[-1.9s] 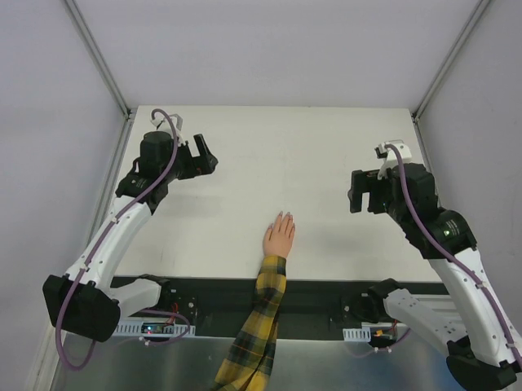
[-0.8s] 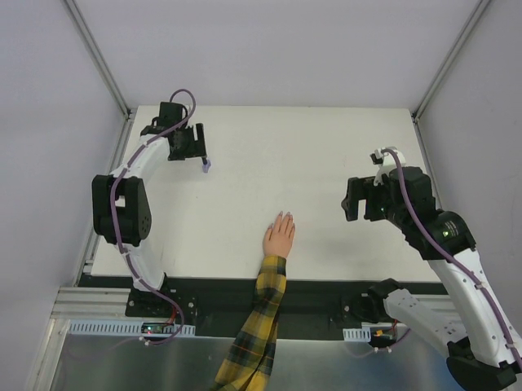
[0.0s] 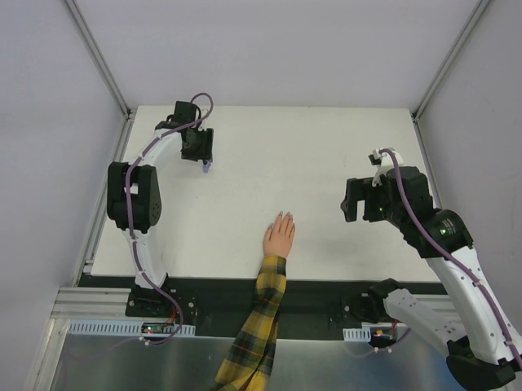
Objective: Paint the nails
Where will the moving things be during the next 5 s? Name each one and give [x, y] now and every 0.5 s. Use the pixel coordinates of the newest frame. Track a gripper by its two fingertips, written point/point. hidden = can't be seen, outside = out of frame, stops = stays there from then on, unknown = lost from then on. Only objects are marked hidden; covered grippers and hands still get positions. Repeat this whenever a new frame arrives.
purple nail polish bottle: [206, 167] [206, 167] [215, 170] [267, 194] [285, 208] [287, 209] [287, 205] [289, 200] [299, 205] [306, 207] [307, 205]
black cap with brush: [204, 160] [204, 160] [213, 164] [262, 187] [279, 200] [282, 201] [283, 197] [284, 192] [294, 195] [301, 196] [303, 194]
robot's left gripper: [200, 159]/[212, 160] [203, 160]/[211, 161] [215, 163]/[217, 163] [273, 183]/[274, 184] [284, 199]/[285, 200] [287, 199]/[288, 200] [282, 195]/[284, 195] [273, 188]/[297, 186] [283, 175]/[288, 195] [306, 180]/[301, 193] [308, 181]/[302, 191]
robot's right gripper: [343, 205]/[375, 200] [343, 206]/[375, 201] [331, 208]/[360, 201] [294, 216]/[307, 198] [289, 218]/[295, 201] [284, 218]/[286, 209] [281, 208]/[284, 205] [286, 203]/[290, 199] [298, 207]/[300, 202] [299, 215]/[300, 210] [300, 212]/[301, 207]

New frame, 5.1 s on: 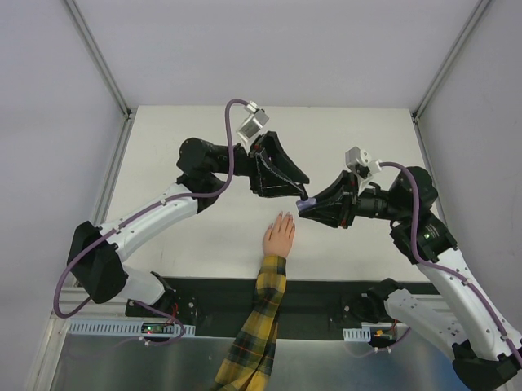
purple nail polish bottle: [307, 204] [316, 189] [320, 181] [320, 195] [320, 200] [327, 184] [330, 182] [323, 188] [315, 194] [326, 184] [332, 182]
black cap with brush: [303, 194] [315, 180] [319, 173] [318, 185] [318, 191] [327, 175] [330, 173] [321, 176] [314, 184] [325, 174] [332, 173]
robot's left gripper: [309, 182]/[304, 191] [314, 180]/[314, 182] [324, 164]/[326, 165] [316, 169]/[322, 184] [320, 188]/[318, 195] [331, 167]/[332, 168] [333, 162]/[342, 167] [317, 163]/[318, 173] [318, 174]/[313, 181] [331, 167]/[332, 168] [333, 163]/[341, 168]
robot's right gripper: [300, 211]/[301, 206] [304, 201]/[306, 196] [314, 183]/[319, 179] [313, 198]/[316, 193] [309, 211]/[310, 206] [318, 188]/[323, 184] [326, 182]/[331, 179] [313, 193]/[316, 189] [308, 200]/[310, 195] [318, 188]/[322, 184] [328, 183]/[333, 180]

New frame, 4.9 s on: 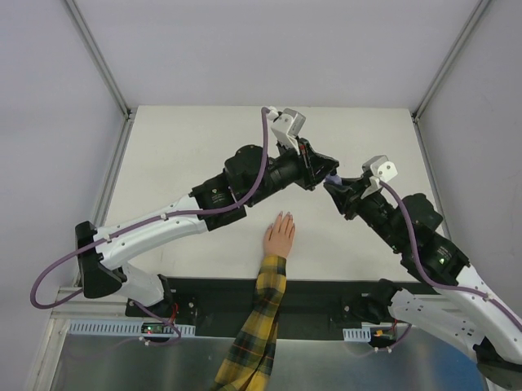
purple nail polish bottle: [334, 180] [328, 189] [322, 196] [320, 197] [320, 197] [320, 197] [320, 196] [319, 196] [320, 197] stops
black cap with brush: [334, 172] [327, 178] [320, 186] [318, 188] [318, 188] [318, 188] [318, 186] [317, 180] stops
robot's left gripper: [337, 162]/[338, 163] [315, 163]/[326, 177] [322, 178]/[317, 187] [321, 181]/[319, 185] [321, 182]/[320, 187] [322, 180]/[322, 186] [323, 181]/[323, 182] [320, 172]/[320, 174] stops
robot's right gripper: [327, 182]/[332, 178] [321, 191]/[325, 187] [314, 200]/[317, 195] stops

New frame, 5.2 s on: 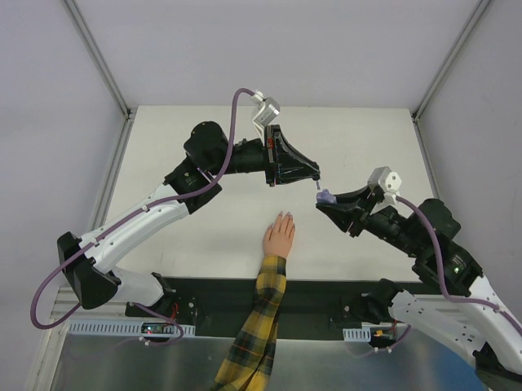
purple nail polish bottle: [325, 198] [342, 201] [354, 192] [352, 177] [351, 171] stops
black cap with brush: [316, 177] [312, 171] [293, 173] [288, 188] [287, 196] [287, 201] [288, 203] [289, 204] [288, 205] stops
robot's left gripper: [320, 169]/[320, 170] [314, 165]/[315, 166] [295, 167]/[296, 168] [292, 186]/[293, 187] [290, 191]/[291, 191] [289, 196]/[290, 196] [291, 198]/[292, 199] [291, 199]/[292, 199] [290, 201]/[291, 201] stops
robot's right gripper: [318, 202]/[322, 197] [334, 204]/[338, 200] [348, 195]/[353, 193] [349, 177]/[354, 176] [346, 176]/[352, 174] stops

